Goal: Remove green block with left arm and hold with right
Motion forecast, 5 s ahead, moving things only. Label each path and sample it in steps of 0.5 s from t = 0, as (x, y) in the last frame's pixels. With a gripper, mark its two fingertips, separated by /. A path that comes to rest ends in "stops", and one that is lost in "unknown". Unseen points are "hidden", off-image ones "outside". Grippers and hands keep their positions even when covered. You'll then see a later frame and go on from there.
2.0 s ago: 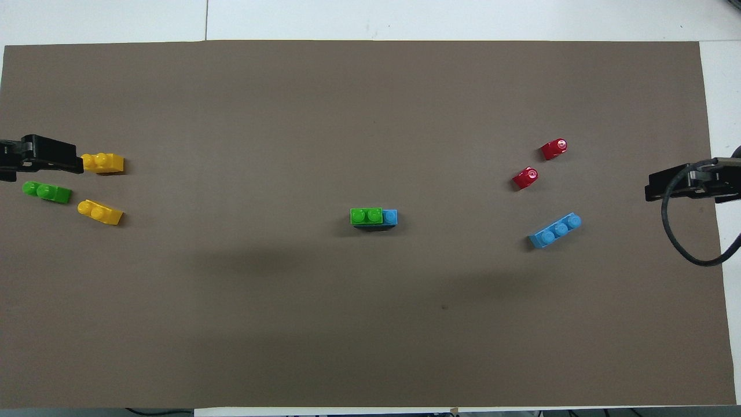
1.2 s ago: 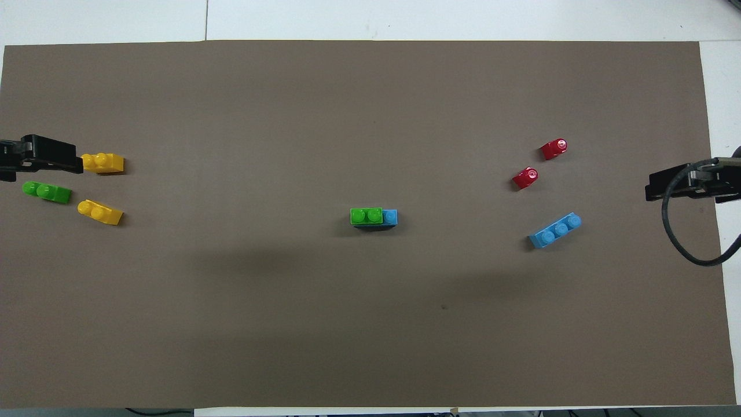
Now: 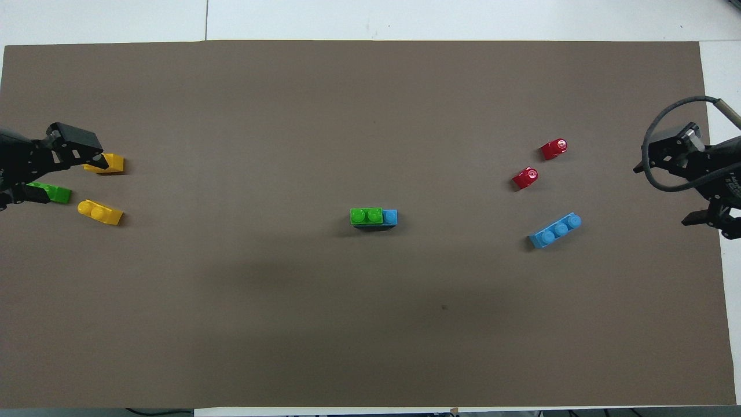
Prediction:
robot's left gripper: (98, 161)/(42, 193) (122, 163)/(83, 212) (146, 160)/(125, 217) (186, 164)/(173, 222) (219, 165)/(210, 224) (248, 175)/(243, 233) (280, 189)/(279, 245) (309, 196)/(311, 248) (327, 195)/(331, 245) (326, 195)/(330, 245) (331, 193)/(335, 240)
robot's right gripper: (689, 216)/(642, 168) (641, 230)/(617, 173) (598, 228)/(581, 171) (562, 231)/(549, 174) (522, 238)/(512, 183) (497, 233)/(488, 181) (466, 226)/(460, 176) (441, 231)/(436, 183) (432, 243)/(426, 196) (427, 247)/(420, 202) (416, 243)/(411, 198)

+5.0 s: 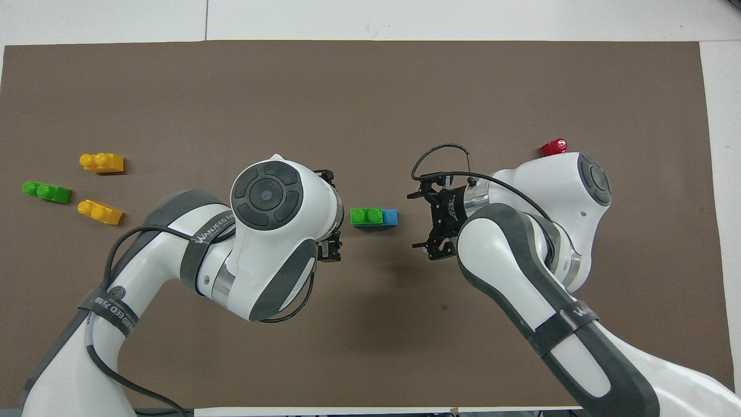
robot's left gripper: (331, 193)/(335, 240) (330, 190)/(337, 237) (333, 189)/(341, 236) (337, 190)/(345, 236) (340, 193)/(349, 239) (349, 199)/(357, 244) (350, 195)/(359, 238) stops
robot's right gripper: (416, 243)/(411, 198) (409, 237)/(405, 194) (397, 236)/(394, 193) (393, 237)/(391, 195) (390, 238)/(388, 197) (389, 238)/(387, 198) (390, 239)/(388, 199) (390, 238)/(388, 198) (389, 235)/(388, 202) (388, 231)/(387, 206) (387, 226)/(386, 212)

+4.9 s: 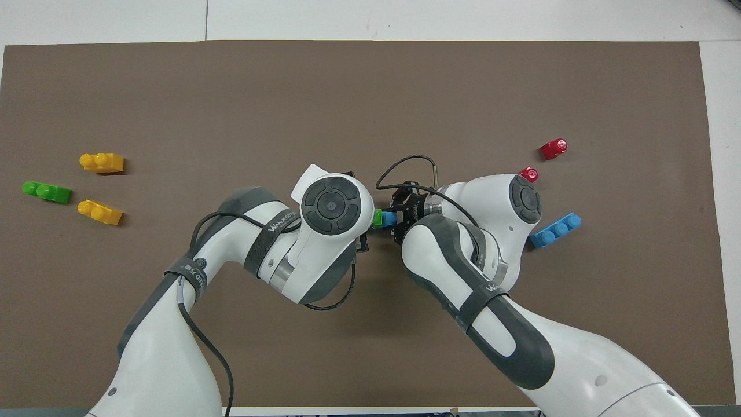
green block: (366, 218) (366, 219) (369, 214) (368, 212) (362, 211) (344, 213) (309, 208) (258, 196) (196, 186) (145, 187) (142, 190)
long blue block: (373, 220) (373, 220) (375, 216) (375, 215) (373, 216) (371, 219) (372, 219) (383, 214) (409, 204) (445, 198) (496, 198)
robot's left gripper: (351, 191)/(360, 232) (353, 195)/(359, 228) (357, 206)/(360, 222) (356, 204)/(359, 220) (355, 197)/(358, 214) (335, 200)/(338, 218) (303, 201)/(301, 220) (250, 181)/(243, 198) (194, 169)/(183, 184) (142, 171)/(130, 185) (142, 175)/(131, 188)
robot's right gripper: (387, 227)/(386, 211) (387, 227)/(386, 212) (387, 222)/(386, 207) (386, 220)/(386, 205) (384, 225)/(383, 210) (383, 226)/(382, 211) (383, 225)/(382, 211) (393, 220)/(393, 206) (420, 211)/(419, 196) (458, 202)/(455, 187) (512, 202)/(509, 186)

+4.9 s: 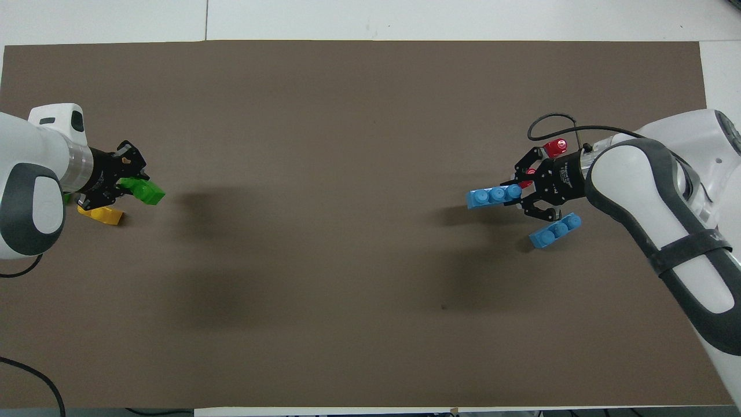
long blue block: (494, 197) (503, 205) (505, 207) (499, 211) (495, 217) stops
robot's left gripper: (142, 175)/(131, 188) (149, 172)/(139, 185) (154, 175)/(146, 187) (151, 176)/(143, 189) (158, 165)/(137, 199) (149, 153)/(125, 188) (122, 143)/(89, 179) (81, 144)/(30, 170) (60, 177)/outside (71, 184)/(7, 199) (79, 191)/(16, 203)
robot's right gripper: (507, 202)/(504, 186) (518, 209)/(514, 193) (518, 212)/(514, 196) (511, 215)/(507, 200) (508, 220)/(504, 206) (507, 222)/(503, 208) (508, 223)/(504, 205) (515, 232)/(506, 194) (517, 225)/(507, 184) (557, 212)/(541, 167) (617, 194)/(580, 158)

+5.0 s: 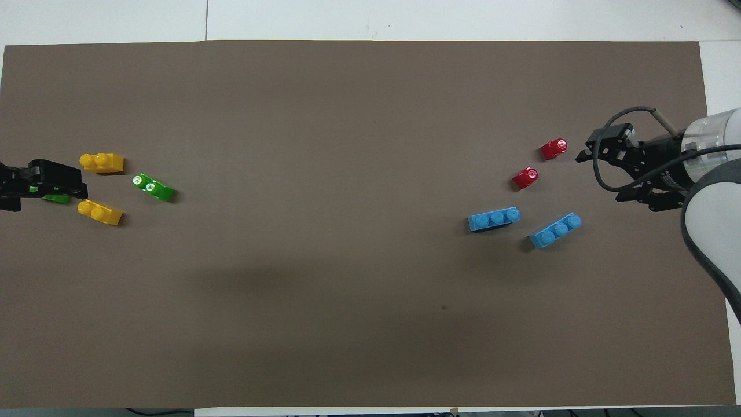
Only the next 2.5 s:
robot's left gripper: (79, 191)/(16, 203) (72, 186)/(7, 197) (74, 185)/(9, 196) (72, 184)/(6, 192) stops
robot's right gripper: (617, 194)/(580, 158) (671, 186)/(616, 175) (681, 188)/(619, 187) (705, 207)/(639, 205) (720, 213)/(654, 209) (718, 194)/(652, 190)

